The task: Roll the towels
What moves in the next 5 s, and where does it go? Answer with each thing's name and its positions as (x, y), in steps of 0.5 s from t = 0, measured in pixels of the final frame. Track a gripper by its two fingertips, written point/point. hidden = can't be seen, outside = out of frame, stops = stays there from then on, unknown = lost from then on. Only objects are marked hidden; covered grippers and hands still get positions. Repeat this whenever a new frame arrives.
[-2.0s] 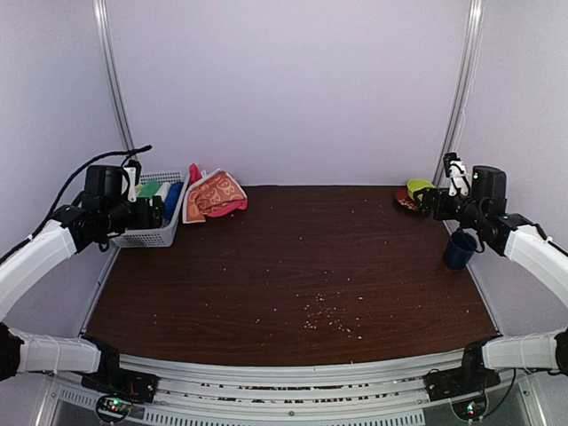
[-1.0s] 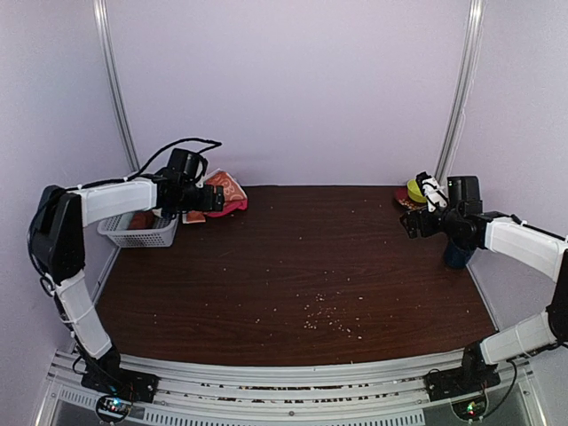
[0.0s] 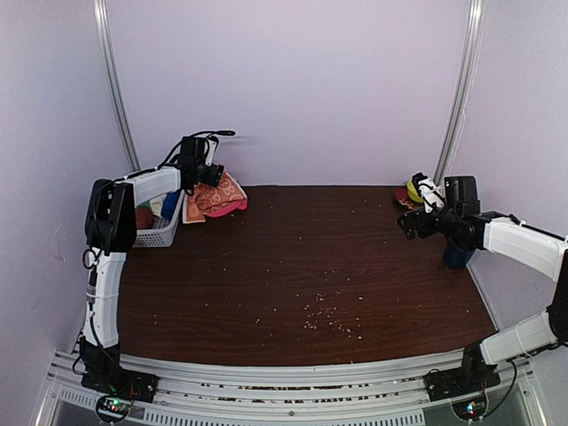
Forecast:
orange bunny-print towel: (214, 195) (214, 195) (214, 196) (257, 224) (301, 252) (316, 290) (311, 334) (296, 339) (292, 339) stops
left gripper: (222, 174)/(217, 186) (224, 180)/(217, 190) (231, 179)/(227, 188) (281, 202)/(279, 209) (331, 225)/(331, 230) (331, 248)/(331, 251) (292, 270)/(292, 273) (242, 280)/(240, 285) (236, 279)/(234, 284) (230, 278)/(228, 284) (224, 277)/(223, 282)
right gripper: (398, 221)/(407, 239) (396, 221)/(406, 239) (395, 221)/(406, 240) (389, 230)/(406, 248) (383, 238)/(407, 256) (372, 239)/(400, 255) (357, 232)/(387, 247) (349, 262)/(376, 262) (382, 301)/(410, 294) (379, 312)/(405, 302) (374, 320)/(390, 311)

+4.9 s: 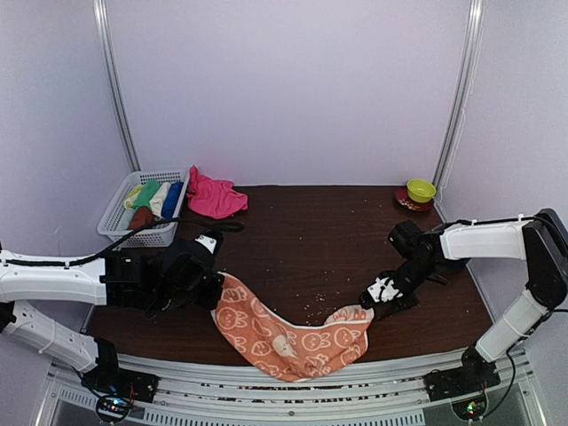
orange bunny-print towel: (288, 338) (288, 338) (288, 337) (289, 289) (258, 270) (250, 271) (249, 274) (246, 276) (242, 277) (239, 279) (235, 280)
left gripper: (224, 277)/(223, 282) (224, 278)/(223, 283) (221, 276)/(220, 282) (213, 228)/(212, 232) (203, 213)/(202, 218) (195, 224)/(194, 229) (189, 232)/(188, 236) (184, 236)/(182, 240) (178, 240)/(176, 244) (170, 244)/(169, 248) (164, 245)/(163, 249)
right gripper: (375, 320)/(391, 311) (370, 320)/(384, 313) (366, 317)/(376, 313) (384, 241)/(406, 253) (391, 221)/(420, 237) (353, 231)/(375, 238) (330, 239)/(347, 242) (319, 244)/(332, 247) (310, 248)/(322, 251) (308, 248)/(320, 251) (304, 248)/(317, 251)

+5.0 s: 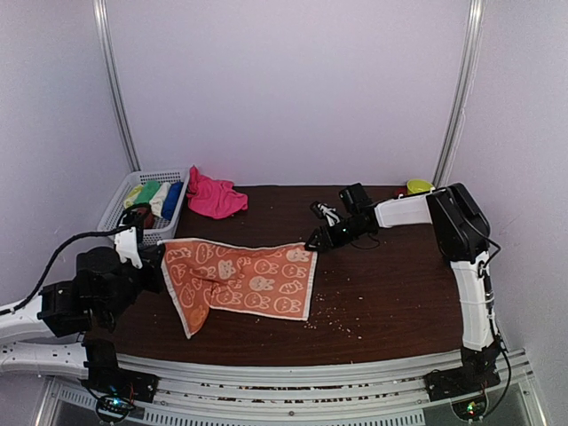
orange bunny-print towel: (235, 280) (234, 282) (235, 285) (236, 286) (237, 287) (238, 287) (255, 261) (277, 246) (304, 275) (316, 266) (316, 250)
left gripper: (164, 245)/(163, 248) (164, 247)/(163, 250) (162, 249)/(162, 253) (165, 252)/(164, 255) (166, 253)/(165, 256) (166, 253)/(165, 256) (170, 234)/(169, 238) (179, 218)/(178, 222) (208, 228)/(207, 231) (238, 225)/(236, 229) (246, 217)/(244, 221)
right gripper: (304, 248)/(317, 251) (304, 252)/(315, 256) (311, 257)/(319, 259) (310, 253)/(316, 256) (309, 249)/(315, 253) (311, 251)/(314, 254) (339, 216)/(342, 219) (378, 198)/(380, 201) (393, 218)/(397, 221) (390, 217)/(393, 222) (383, 211)/(388, 215)

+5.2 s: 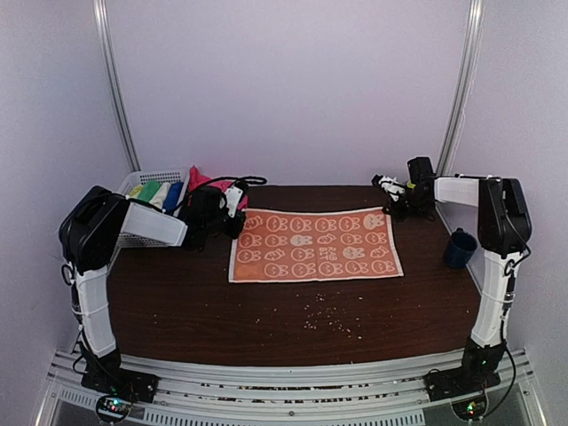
orange bunny-print towel: (315, 246) (314, 252) (313, 257) (313, 263) stops
left gripper: (245, 214)/(243, 218) (238, 218)/(236, 222) (235, 228)/(233, 232) (234, 240)/(232, 243) (234, 249)/(232, 253) (234, 252)/(231, 258) (234, 251)/(229, 262) (234, 250)/(227, 265) (234, 249)/(227, 266) stops
right gripper: (382, 209)/(387, 213) (392, 225)/(396, 228) (395, 239)/(399, 242) (396, 253)/(400, 255) (397, 256)/(400, 259) (397, 254)/(403, 258) (398, 251)/(409, 255) (399, 247)/(415, 253) (398, 243)/(414, 251) (394, 237)/(408, 249) (391, 231)/(403, 246)

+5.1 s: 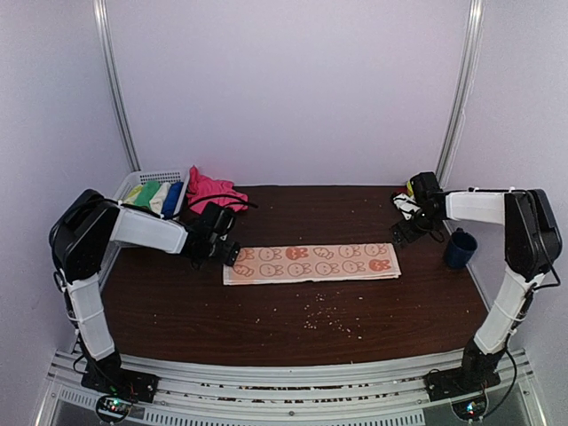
orange bunny-print towel: (311, 264) (311, 264) (311, 264) (311, 264) (310, 264) (309, 264) (306, 264) (319, 263) (325, 258) stops
left gripper: (239, 248)/(232, 265) (232, 244)/(227, 263) (231, 253)/(226, 274) (230, 260)/(224, 282) (225, 256)/(221, 276) (222, 253)/(218, 273) (221, 251)/(217, 272) (215, 258)/(212, 280) (212, 265)/(209, 288) (216, 268)/(212, 291) (220, 271)/(216, 293)
right gripper: (390, 230)/(401, 246) (394, 238)/(406, 246) (390, 247)/(401, 253) (386, 255)/(396, 259) (384, 255)/(395, 258) (384, 257)/(394, 260) (383, 258)/(390, 261) (395, 249)/(400, 251) (395, 233)/(401, 235) (397, 234)/(403, 237) (400, 241)/(407, 244)

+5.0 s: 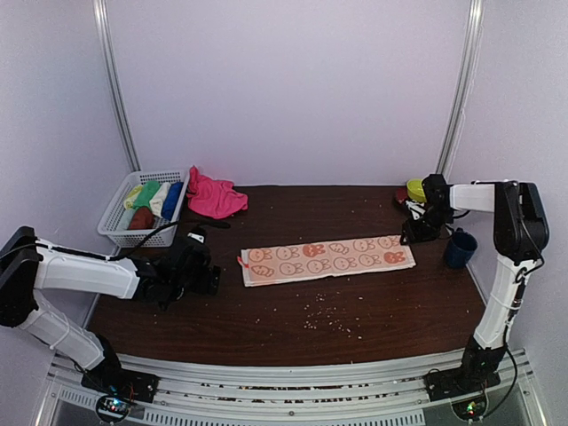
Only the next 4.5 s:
orange bunny-print towel: (328, 260) (328, 260) (328, 260) (330, 260) (331, 258) (326, 258) (317, 260) (313, 261) stops
right gripper: (400, 241)/(407, 244) (403, 258)/(411, 260) (401, 256)/(407, 258) (401, 253)/(405, 255) (384, 244)/(387, 246) (354, 243)/(358, 245) (322, 245)/(325, 248) (308, 248)/(312, 251) (302, 249)/(305, 252) (295, 253)/(299, 256)

